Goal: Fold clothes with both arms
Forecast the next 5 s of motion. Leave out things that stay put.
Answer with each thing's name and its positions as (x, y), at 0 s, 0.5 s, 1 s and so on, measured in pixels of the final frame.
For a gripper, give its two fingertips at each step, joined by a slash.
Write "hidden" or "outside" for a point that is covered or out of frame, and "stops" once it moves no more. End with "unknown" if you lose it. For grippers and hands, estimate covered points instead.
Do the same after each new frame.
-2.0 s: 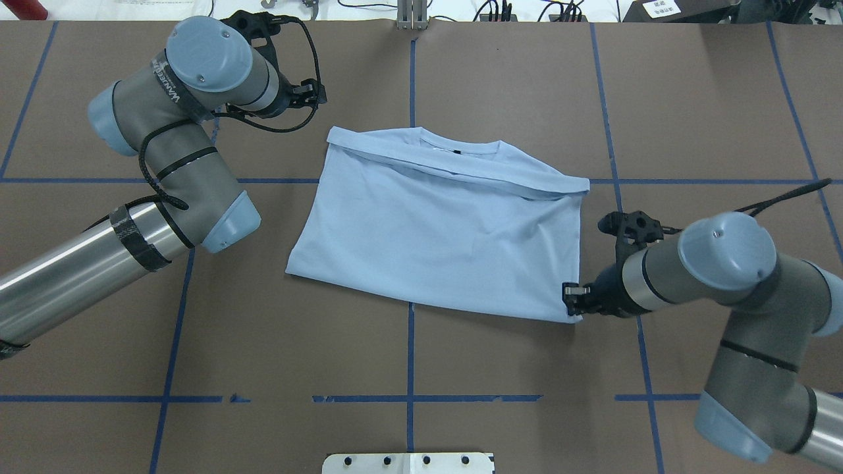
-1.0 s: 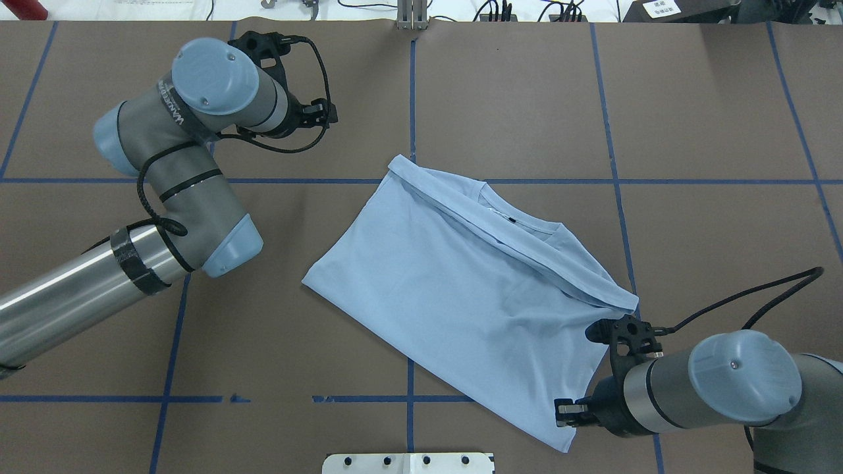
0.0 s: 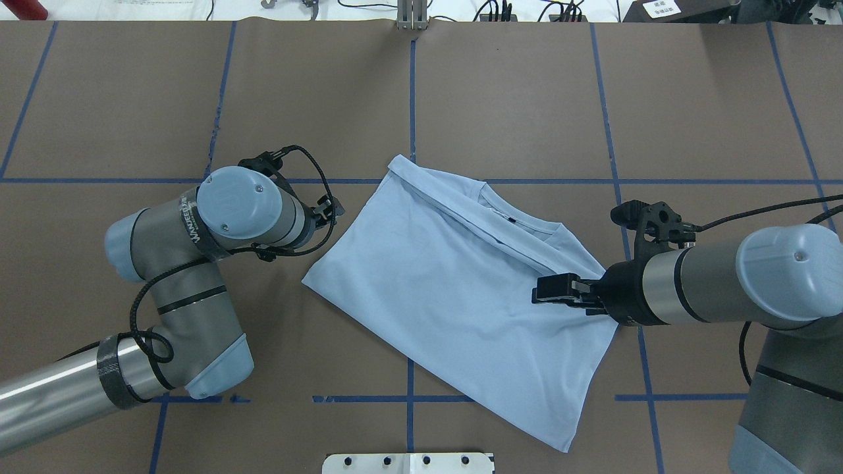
light blue T-shirt: (472, 296) (472, 296) (472, 296) (472, 296) (472, 296) (472, 296) (472, 296) (460, 279) (441, 256) (434, 238) (428, 219)
robot's left gripper: (293, 246)/(332, 220) (294, 266)/(334, 242) (296, 274)/(336, 251) (299, 288)/(338, 266) (298, 294)/(336, 273) (312, 287)/(326, 280) (321, 280)/(321, 280) (307, 220)/(308, 220) (322, 152)/(322, 152) (351, 114)/(352, 114) (358, 94)/(359, 94)
robot's right gripper: (535, 297)/(584, 308) (537, 290)/(586, 302) (538, 288)/(587, 299) (540, 285)/(589, 297) (540, 284)/(589, 296) (541, 284)/(589, 296) (542, 283)/(590, 295) (541, 283)/(590, 295) (541, 283)/(590, 295) (539, 281)/(588, 293) (536, 278)/(584, 290)

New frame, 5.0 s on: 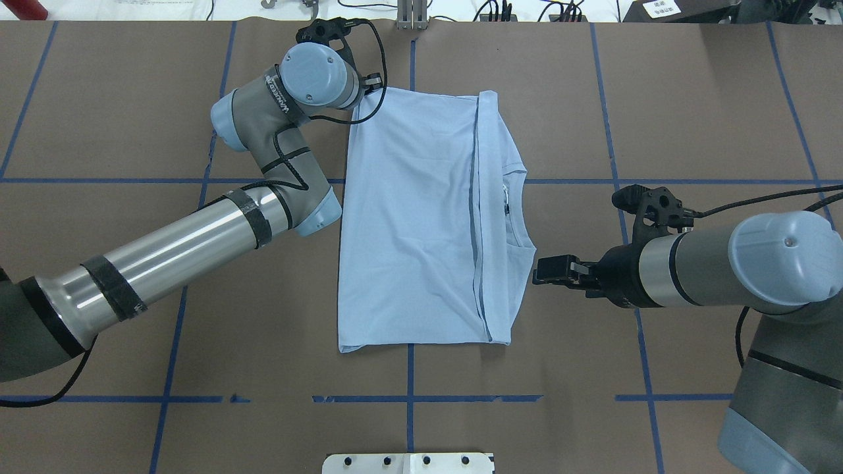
robot's left gripper: (358, 94)/(359, 94) (341, 83)/(358, 78) (303, 84)/(346, 75) (284, 98)/(332, 89) (281, 104)/(330, 95) (281, 105)/(330, 96) (283, 109)/(331, 101) (281, 113)/(329, 104) stops
robot's right gripper: (536, 278)/(584, 290) (533, 272)/(582, 284) (510, 262)/(563, 271) (477, 282)/(530, 270) (469, 324)/(515, 305) (479, 335)/(508, 319) (481, 340)/(501, 327) (481, 341)/(497, 329) stops

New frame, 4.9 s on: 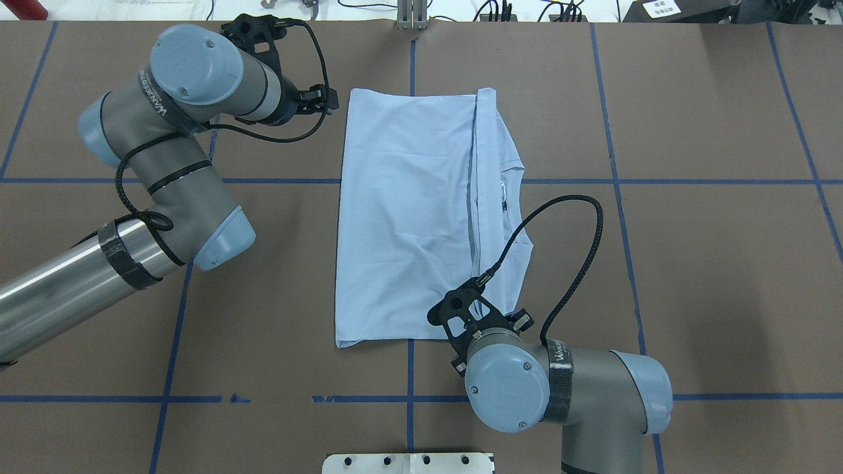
light blue T-shirt: (427, 217) (427, 217) (432, 221) (439, 225) (457, 238) stops
robot's left gripper: (280, 117)/(328, 109) (282, 118)/(329, 110) (283, 119)/(331, 111) (283, 120)/(331, 111) (283, 120)/(331, 111) (285, 119)/(333, 110) (291, 113)/(339, 105) (297, 109)/(345, 100) (302, 106)/(350, 97) stops
robot's right gripper: (483, 336)/(495, 327) (488, 331)/(489, 331) (503, 312)/(504, 312) (539, 326)/(540, 326) (565, 342)/(566, 342) (531, 307)/(561, 301) (488, 269)/(539, 258) (491, 275)/(540, 262) (507, 285)/(554, 271) (515, 282)/(545, 273) (519, 280)/(532, 276)

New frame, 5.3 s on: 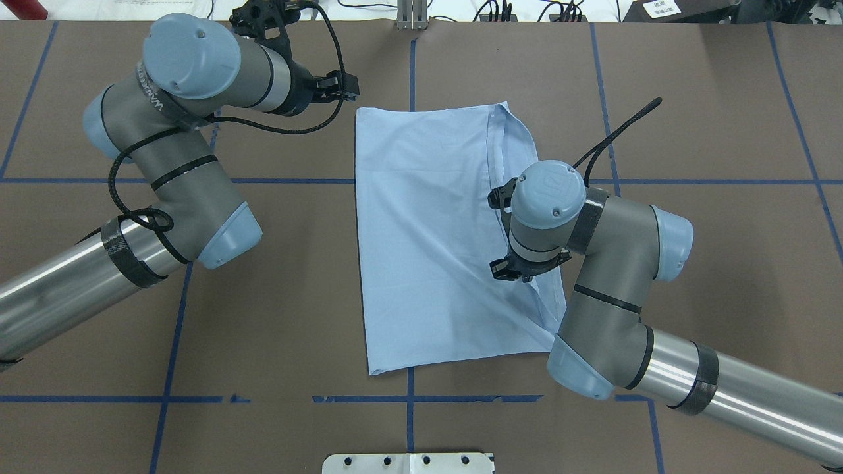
robot's right gripper: (524, 278)/(527, 277) (528, 272)/(528, 272) (557, 263)/(557, 263) (568, 260)/(570, 259) (530, 215)/(566, 209) (495, 172)/(538, 165) (493, 165)/(526, 160) (489, 171)/(523, 165) (498, 181)/(532, 175) (504, 186)/(537, 179) (514, 180)/(547, 172)

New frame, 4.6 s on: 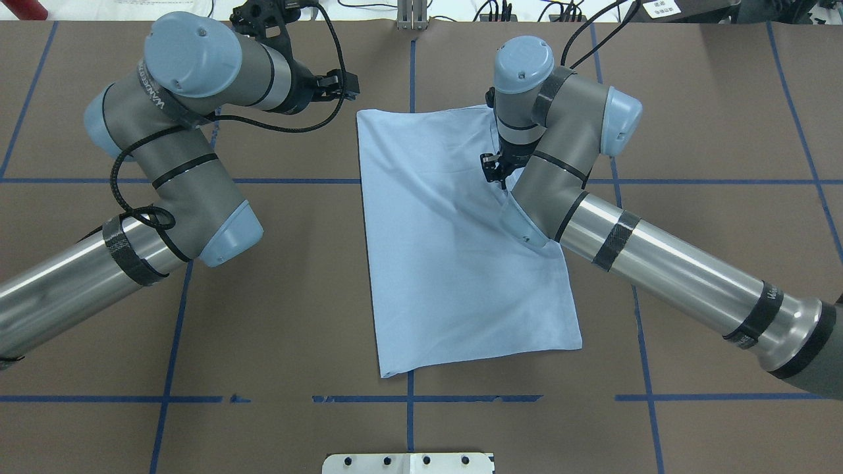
robot's left gripper: (303, 103)/(352, 94) (304, 103)/(352, 93) (305, 103)/(353, 93) (308, 101)/(357, 91) (339, 161)/(385, 141) (357, 258)/(399, 228) (365, 327)/(406, 295) (370, 368)/(410, 337) (371, 374)/(411, 343) (371, 381)/(411, 350) (374, 386)/(410, 359)
robot's right gripper: (504, 186)/(538, 179) (516, 179)/(550, 171) (547, 167)/(580, 157) (536, 143)/(572, 132) (535, 148)/(584, 138) (562, 178)/(614, 173) stops

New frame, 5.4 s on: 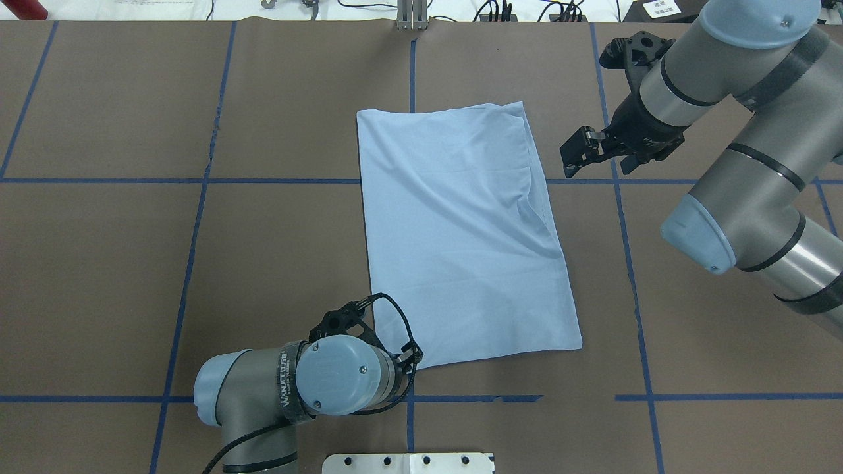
light blue T-shirt: (462, 240) (461, 241) (460, 242) (455, 247) (447, 253) (441, 258) stops
robot's left gripper: (379, 386)/(408, 364) (393, 377)/(397, 373) (393, 370)/(394, 369) (372, 372)/(373, 372) (352, 382)/(352, 381) (352, 382)/(353, 382) (358, 381)/(359, 381) (362, 383)/(362, 382) (365, 383)/(366, 382) stops
robot's right gripper: (568, 174)/(620, 170) (569, 172)/(622, 169) (571, 173)/(623, 170) (562, 177)/(615, 177) (523, 207)/(575, 219) (481, 282)/(528, 307) (481, 335)/(527, 363) (484, 343)/(528, 374) (474, 346)/(514, 382) (473, 349)/(512, 386) (478, 352)/(516, 389)

